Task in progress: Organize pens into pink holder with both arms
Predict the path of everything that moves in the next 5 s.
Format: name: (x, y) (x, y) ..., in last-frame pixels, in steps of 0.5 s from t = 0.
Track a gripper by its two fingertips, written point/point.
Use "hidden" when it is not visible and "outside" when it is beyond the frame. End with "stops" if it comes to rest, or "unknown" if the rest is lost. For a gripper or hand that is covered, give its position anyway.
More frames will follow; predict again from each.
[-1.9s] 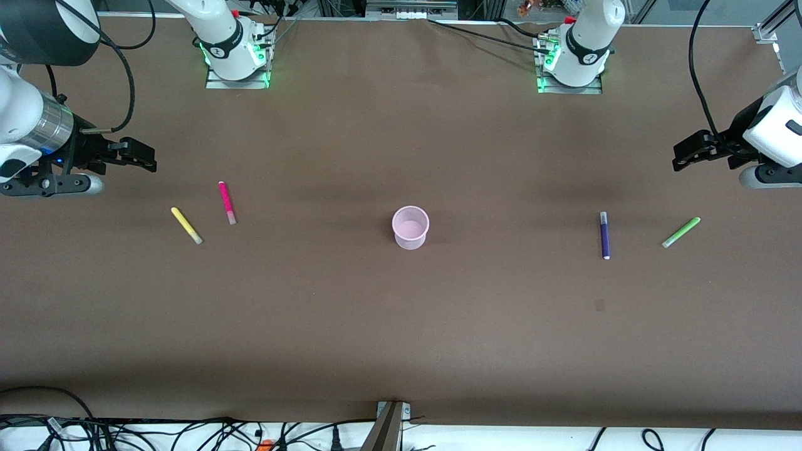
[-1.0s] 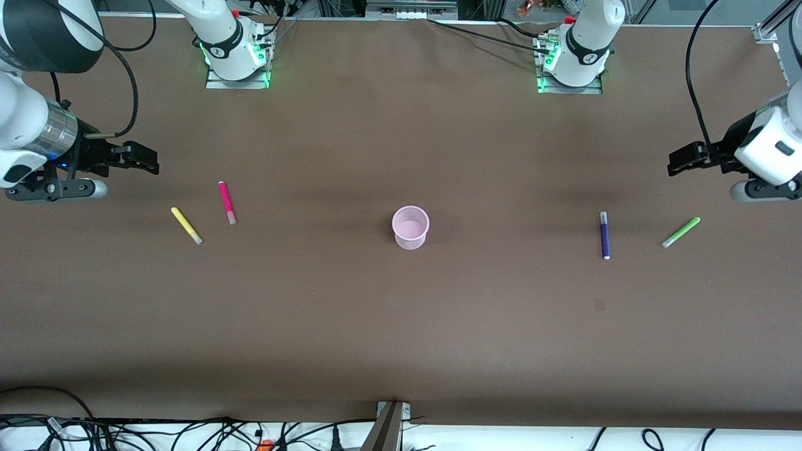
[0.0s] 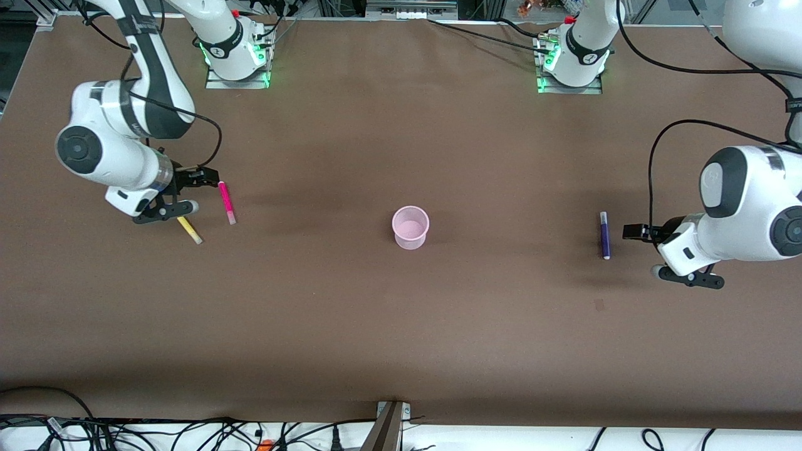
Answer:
pink pen: (227, 203) (227, 203) (227, 203) (227, 203) (227, 205) (230, 210) (253, 212) (325, 215) (363, 211) (381, 207) (385, 206)
purple pen: (604, 236) (604, 236) (604, 236) (604, 236) (607, 236) (614, 233) (625, 230) (627, 225) (612, 222) (593, 219) (579, 216)
robot's left gripper: (624, 234)/(661, 241) (603, 242)/(637, 250) (594, 247)/(621, 252) (596, 249)/(613, 253) (602, 251)/(608, 252) (607, 250)/(614, 251) (618, 245)/(624, 247) (622, 243)/(628, 246) (605, 231)/(608, 235) (582, 232)/(583, 237) (571, 221)/(570, 228)
robot's right gripper: (180, 192)/(214, 184) (201, 195)/(230, 185) (210, 195)/(235, 186) (220, 197)/(232, 192) (222, 198)/(228, 196) (221, 205)/(226, 202) (231, 204)/(236, 200) (307, 211)/(311, 206) (367, 216)/(369, 211) (370, 205)/(370, 200) (375, 207)/(374, 202)

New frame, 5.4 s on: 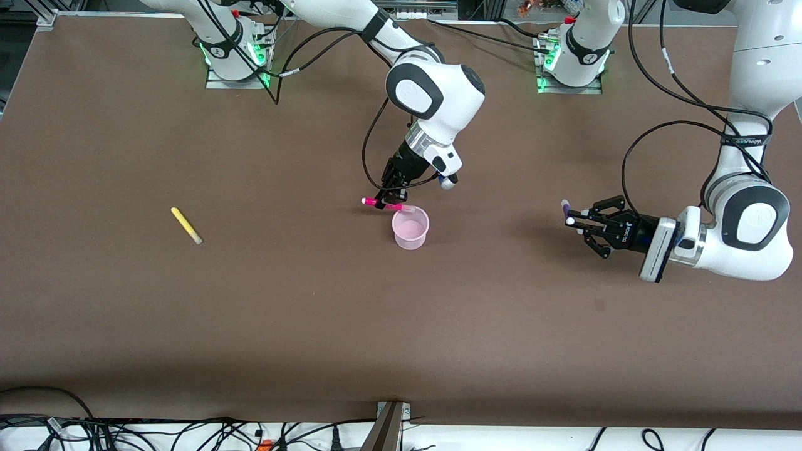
pink pen: (387, 205) (390, 209) (391, 209) (393, 210) (398, 217) (405, 222) stops
purple pen: (569, 213) (564, 217) (566, 224) (557, 223) (552, 224) (549, 224) (518, 231) (469, 233) (418, 220) (405, 223) (405, 228)
robot's left gripper: (566, 214)/(565, 222) (565, 214)/(563, 222) (570, 219)/(568, 228) (560, 216)/(558, 225) (553, 217)/(551, 226) (553, 217)/(551, 226) (530, 224)/(529, 233) (456, 229)/(455, 238) (408, 214)/(407, 221) (395, 213)/(394, 222) (396, 191)/(398, 226)
robot's right gripper: (378, 207)/(378, 203) (382, 212)/(382, 207) (383, 212)/(383, 207) (385, 212)/(385, 207) (387, 215)/(386, 210) (387, 220)/(386, 205) (341, 235)/(354, 205) (189, 238)/(230, 207) (88, 219)/(133, 201) (83, 181)/(125, 178) (81, 180)/(127, 179)

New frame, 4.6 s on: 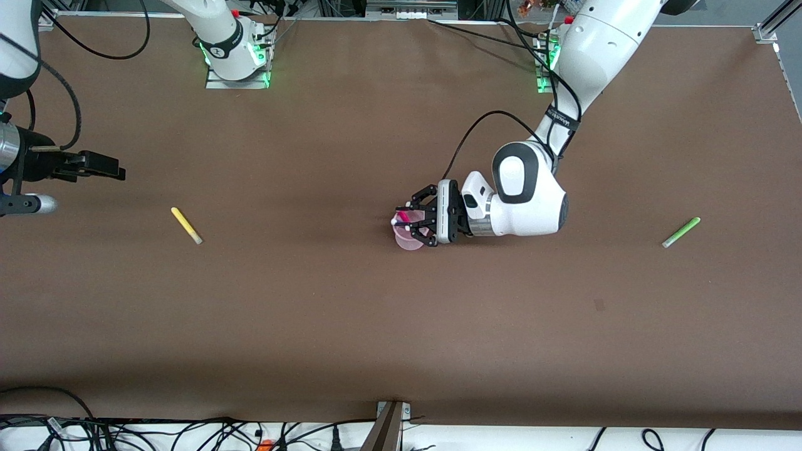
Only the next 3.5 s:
robot's left gripper: (396, 211)/(395, 223) (398, 188)/(401, 227) (406, 190)/(418, 227) (429, 187)/(452, 216) (517, 193)/(551, 217) (623, 194)/(670, 212) (706, 189)/(761, 193) (693, 170)/(746, 173)
robot's right gripper: (79, 178)/(123, 176) (81, 181)/(127, 180) (84, 178)/(129, 179) (92, 180)/(137, 181) stops

